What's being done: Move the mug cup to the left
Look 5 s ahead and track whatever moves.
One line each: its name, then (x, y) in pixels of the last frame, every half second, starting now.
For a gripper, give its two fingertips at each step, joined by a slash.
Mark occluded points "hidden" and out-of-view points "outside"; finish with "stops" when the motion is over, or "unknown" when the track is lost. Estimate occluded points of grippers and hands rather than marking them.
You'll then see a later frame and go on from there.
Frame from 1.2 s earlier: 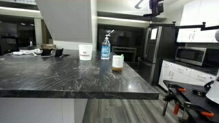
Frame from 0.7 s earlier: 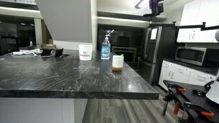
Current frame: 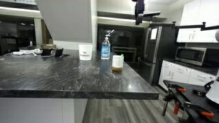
white mug with tan base: (118, 63) (118, 63) (118, 63) (118, 63) (118, 63) (118, 63) (114, 61) (109, 61) (108, 64) (109, 69) (109, 69)
gripper: (137, 25)/(139, 23) (129, 36)/(133, 36) (122, 49)/(124, 51) (121, 54)/(121, 57) (119, 58)/(119, 60) (117, 62)/(117, 63) (114, 61)/(114, 61) (108, 59)/(108, 59) (109, 63)/(109, 63) (109, 68)/(109, 69) (109, 63)/(110, 66)

